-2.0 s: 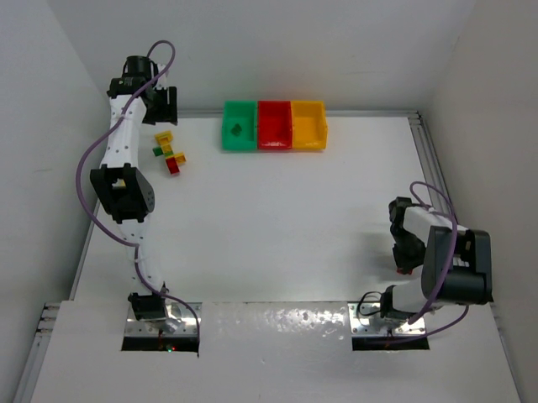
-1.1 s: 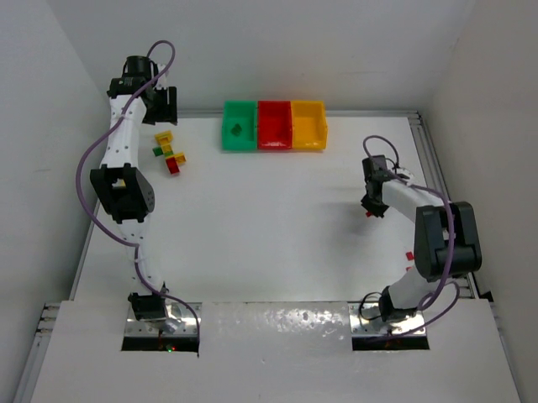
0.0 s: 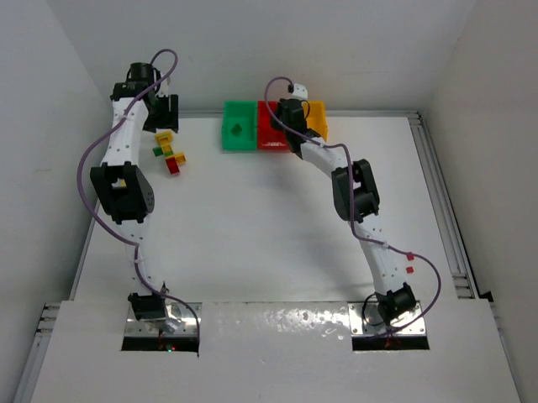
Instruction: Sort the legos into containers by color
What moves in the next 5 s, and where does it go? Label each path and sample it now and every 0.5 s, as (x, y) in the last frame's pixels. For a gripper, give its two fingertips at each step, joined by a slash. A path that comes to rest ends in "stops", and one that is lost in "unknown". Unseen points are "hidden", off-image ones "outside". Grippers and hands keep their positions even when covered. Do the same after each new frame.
robot's left gripper: (157, 131)/(174, 131) (156, 131)/(174, 130) (154, 121)/(173, 121) (150, 121)/(169, 120) (138, 120)/(157, 120) (123, 99)/(145, 100) (123, 99)/(145, 99) (120, 96)/(144, 96) (120, 94)/(143, 94) (120, 91)/(143, 91) (123, 120)/(146, 120)
robot's right gripper: (274, 114)/(275, 115) (277, 107)/(288, 109) (390, 201)/(408, 212) (404, 238)/(420, 248) (413, 237)/(423, 251) (417, 244)/(423, 260) (413, 250)/(417, 261) (413, 251)/(415, 260) (415, 256)/(416, 260) (414, 225)/(416, 229) (318, 124)/(322, 126)

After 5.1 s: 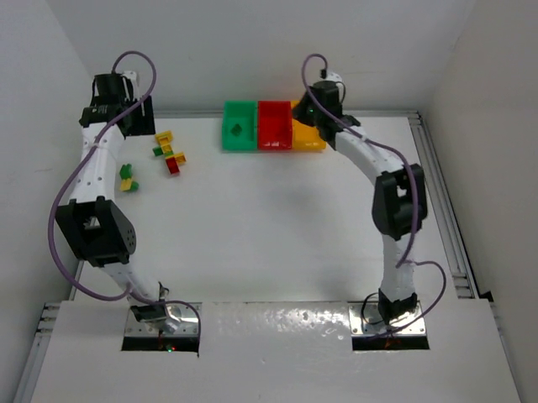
robot's left gripper: (125, 131)/(148, 130) (129, 139)/(150, 138) (129, 139)/(150, 138) (127, 135)/(148, 134) (126, 116)/(147, 114) (137, 122)/(157, 120) (133, 127)/(151, 125) (119, 121)/(142, 123) (120, 123)/(143, 125) stops
robot's right gripper: (296, 110)/(299, 111) (269, 119)/(272, 119) (266, 114)/(275, 116) (311, 118)/(321, 122) (388, 228)/(401, 241) (404, 263)/(414, 275) (420, 254)/(426, 267) (420, 264)/(424, 275) (414, 270)/(415, 278) (414, 261)/(416, 272) (416, 248)/(417, 265)

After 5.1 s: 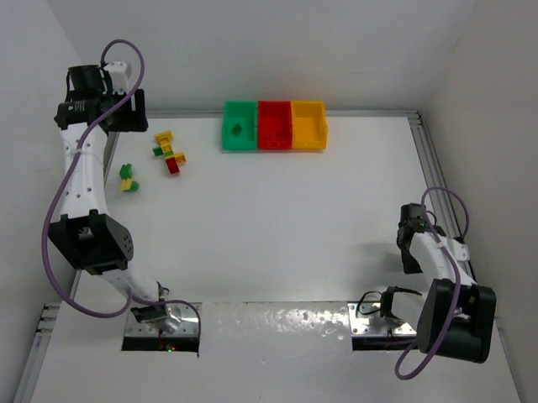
robot's left gripper: (123, 124)/(145, 124) (123, 124)/(145, 124) (123, 124)/(145, 124) (124, 122)/(146, 122) (125, 141)/(146, 138) (127, 147)/(148, 144) (130, 154)/(151, 151) (130, 159)/(150, 155) (102, 168)/(132, 162) (112, 178)/(136, 170) (118, 192)/(139, 184)
robot's right gripper: (413, 254)/(415, 269) (412, 258)/(413, 271) (414, 263)/(414, 264) (411, 220)/(411, 221) (344, 126)/(345, 126) (271, 117)/(272, 117) (270, 122)/(273, 122) (266, 115)/(274, 116) (268, 104)/(277, 104) (266, 123)/(275, 122) (269, 120)/(279, 119)

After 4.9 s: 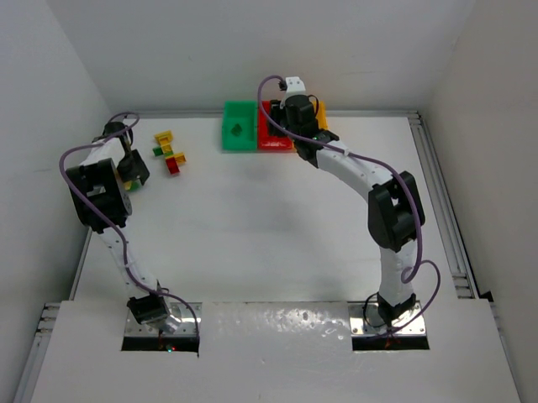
long green lego: hidden hidden hidden hidden hidden (196, 123) (236, 144) (248, 171) (251, 173) (252, 176) (253, 182)
square green lego: (134, 186) (134, 186) (134, 186) (135, 185) (146, 176) (176, 151) (220, 163) (228, 184) (231, 185) (233, 192) (234, 207)
small green lego: hidden hidden hidden hidden hidden (192, 129) (230, 149) (241, 175) (244, 177) (245, 180) (244, 187)
yellow lego: (126, 184) (126, 184) (128, 183) (129, 185) (140, 175) (175, 145) (222, 154) (231, 176) (234, 177) (235, 180) (235, 187)
robot's left gripper: (118, 192)/(139, 184) (121, 187)/(134, 182) (119, 188)/(136, 182) (123, 188)/(134, 184) (131, 183)/(140, 180) (156, 142)/(164, 143) (225, 156)/(229, 161) (227, 175)/(228, 182) (232, 175)/(233, 182) stops
robot's right gripper: (269, 120)/(278, 119) (271, 120)/(281, 119) (273, 121)/(284, 120) (275, 119)/(287, 118) (276, 119)/(288, 117) (262, 122)/(273, 117) (253, 159)/(263, 147) (264, 178)/(269, 161) (253, 178)/(257, 161) (253, 183)/(255, 169) (255, 182)/(256, 174)

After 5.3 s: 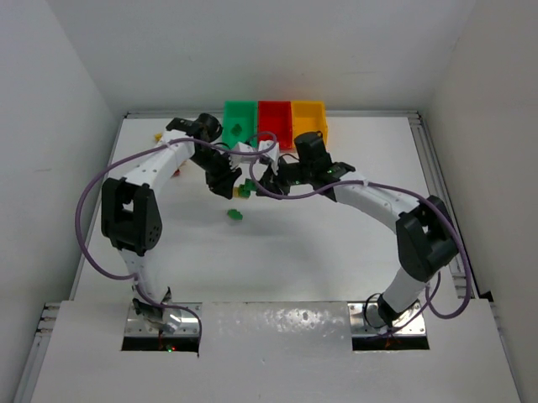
long green lego: (254, 186) (249, 159) (244, 129) (239, 99) (236, 118) (231, 128) stops
square green lego: (235, 215) (239, 242) (243, 266) (243, 266) (243, 266) (243, 266) (243, 266) hidden hidden hidden hidden
small green lego: (244, 191) (223, 173) (205, 155) (203, 144) (204, 144) (199, 144) (182, 136) (172, 134) stops
yellow lego: (235, 191) (216, 176) (198, 160) (197, 149) (199, 150) (194, 150) hidden hidden hidden hidden hidden
robot's left gripper: (230, 190)/(231, 196) (227, 187)/(229, 192) (191, 162)/(197, 165) (189, 152)/(196, 155) (192, 155)/(198, 157) (190, 155)/(197, 157) (167, 146)/(175, 147) (156, 149)/(164, 150) (159, 150)/(167, 151) stops
robot's right gripper: (257, 190)/(259, 183) (259, 185)/(261, 178) (242, 132)/(248, 130) (237, 105)/(242, 107) (234, 110)/(246, 113) (232, 125)/(249, 123) (245, 226)/(264, 205) (238, 267)/(256, 245) (235, 271)/(249, 256) (236, 269)/(248, 256) (238, 267)/(246, 257)

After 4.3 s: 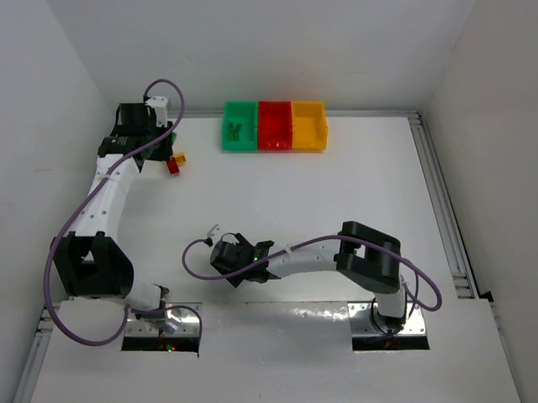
small green lego: (171, 137) (172, 137) (172, 137) (172, 137) (181, 136) (188, 137) (200, 138) (223, 145) (238, 151) stops
yellow lego: hidden hidden hidden hidden hidden (187, 143) (194, 144) (215, 150) (231, 155) stops
robot's left gripper: (160, 151)/(168, 152) (160, 151)/(169, 152) (160, 151)/(169, 152) (159, 151)/(167, 152) (170, 148)/(177, 149) (176, 150)/(183, 152) (191, 146)/(197, 149) (227, 156)/(231, 161) stops
robot's right gripper: (234, 271)/(247, 257) (238, 267)/(247, 257) (236, 265)/(245, 255) (204, 158)/(216, 151) (229, 113)/(240, 112) (238, 112)/(239, 112) (236, 124)/(251, 114) (243, 144)/(256, 133) (241, 156)/(256, 146) (237, 156)/(250, 148) (234, 151)/(244, 145)

